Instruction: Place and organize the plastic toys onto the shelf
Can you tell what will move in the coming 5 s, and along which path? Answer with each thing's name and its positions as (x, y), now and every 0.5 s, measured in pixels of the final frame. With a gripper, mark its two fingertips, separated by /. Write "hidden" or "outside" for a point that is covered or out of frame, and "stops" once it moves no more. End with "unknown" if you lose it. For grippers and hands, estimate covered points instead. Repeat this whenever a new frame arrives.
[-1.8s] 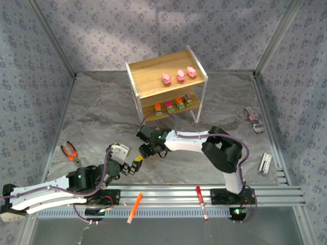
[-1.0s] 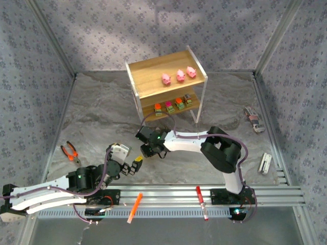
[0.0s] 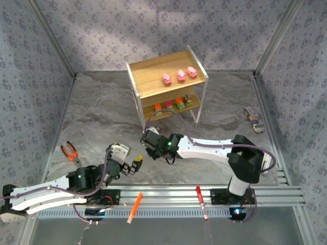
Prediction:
pink toy pig: hidden hidden hidden (158, 86) (154, 81) hidden hidden hidden (154, 82) hidden hidden
robot's left gripper: (123, 146)/(140, 156) (126, 147)/(143, 158) (130, 149)/(146, 161) stops
robot's right gripper: (152, 149)/(156, 147) (156, 133)/(159, 131) (159, 111)/(163, 109) (158, 90)/(162, 88) (155, 84)/(159, 83) (155, 85)/(160, 84) (154, 85)/(159, 83) stops

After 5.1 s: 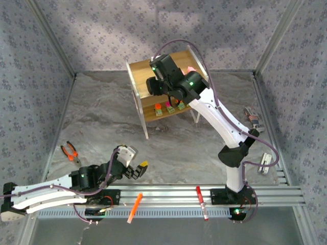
robot's left gripper: (131, 149)/(146, 161) (131, 149)/(146, 161) (130, 149)/(146, 161) (129, 148)/(145, 160) (128, 147)/(144, 159) (126, 146)/(143, 157) (124, 139)/(142, 149) (108, 131)/(129, 138) (90, 123)/(113, 124) (90, 122)/(110, 122) (89, 122)/(108, 120)
robot's right gripper: (152, 84)/(161, 82) (151, 83)/(161, 80) (150, 82)/(161, 79) (149, 83)/(160, 79) (148, 92)/(163, 86) (164, 104)/(186, 93) (188, 111)/(211, 104) (207, 115)/(230, 112) (215, 119)/(236, 119) (220, 123)/(241, 125) (224, 122)/(244, 126)

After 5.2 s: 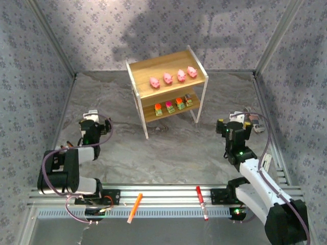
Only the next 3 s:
robot's left gripper: (88, 121)/(106, 118) (95, 119)/(112, 118) stops
robot's right gripper: (223, 120)/(243, 123) (221, 117)/(240, 119) (221, 115)/(239, 116) (218, 116)/(235, 116) stops

